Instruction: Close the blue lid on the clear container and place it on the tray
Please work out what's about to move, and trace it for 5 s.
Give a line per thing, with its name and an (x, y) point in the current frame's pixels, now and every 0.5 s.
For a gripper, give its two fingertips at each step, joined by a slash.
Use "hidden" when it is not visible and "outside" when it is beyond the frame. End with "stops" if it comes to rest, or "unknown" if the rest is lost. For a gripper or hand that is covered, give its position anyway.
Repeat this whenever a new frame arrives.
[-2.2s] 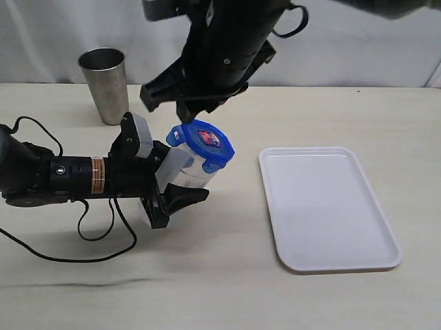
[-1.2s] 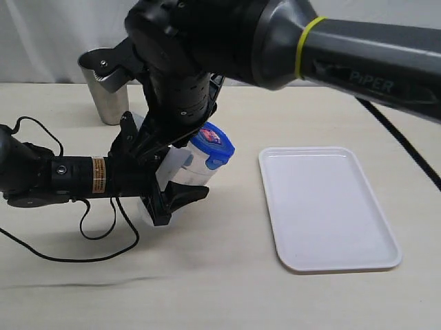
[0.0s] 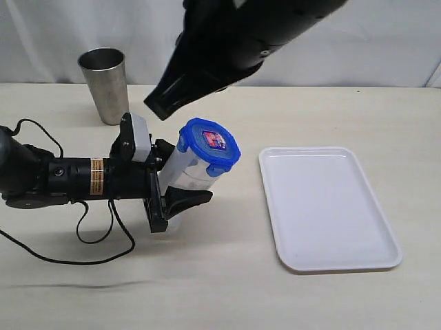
clear container with blue lid: (189, 173) (192, 171) (192, 171) (192, 171) (192, 171) (192, 171) (192, 171) (194, 171) (217, 154) (247, 129) (254, 117)
robot's left gripper: (202, 160)/(212, 195) (206, 158)/(215, 195) (206, 159)/(215, 195) (206, 159)/(215, 196) (206, 159)/(215, 196) (206, 159)/(215, 195) (206, 159)/(215, 195) (206, 158)/(215, 195) (230, 150)/(240, 189) (260, 109)/(258, 149) (272, 100)/(247, 132)
robot's right gripper: (198, 66)/(202, 63) (259, 74)/(263, 70) (409, 129)/(413, 124) outside outside outside outside outside stops

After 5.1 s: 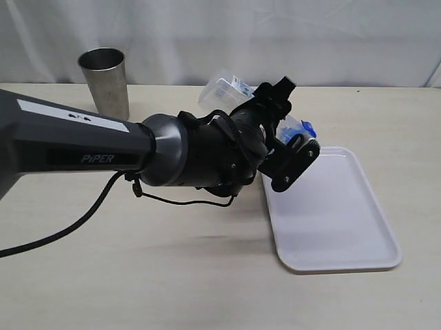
clear container with blue lid: (256, 115) (264, 122) (259, 129) (271, 135) (284, 140) (321, 152) (340, 147) (338, 129) (342, 141) (342, 141) (340, 150)
robot's left gripper: (276, 101)/(249, 133) (286, 109)/(253, 136) (277, 116)/(250, 148) (285, 121)/(260, 154) (304, 130)/(281, 167) (317, 138)/(306, 181) (357, 118)/(382, 155) (343, 122)/(371, 147) (345, 130)/(372, 155) (345, 130)/(372, 155) (346, 134)/(377, 167)

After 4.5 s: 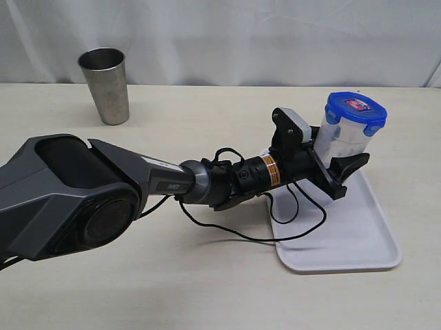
clear container with blue lid: (342, 141) (340, 150) (338, 151) (333, 150) (330, 146) (330, 143) stops
white rectangular tray: (327, 207) (329, 207) (329, 207) (329, 207) (329, 207) (320, 207) (310, 204) (307, 201) stops
robot's left gripper: (345, 130)/(372, 155) (346, 134)/(377, 167) (337, 141)/(363, 177) (315, 155)/(334, 187) (295, 154)/(314, 186) (289, 140)/(312, 166) (292, 143)/(297, 148) (268, 96)/(268, 96) (145, 73)/(145, 73) (166, 148)/(166, 148) (96, 70)/(96, 70)

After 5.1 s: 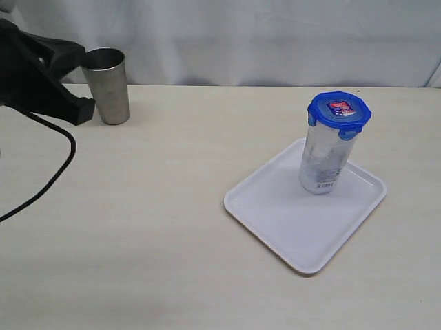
robot's left gripper: (79, 49)/(79, 49) (65, 30)/(65, 30) (41, 12)/(41, 12) outside outside outside outside outside outside outside outside

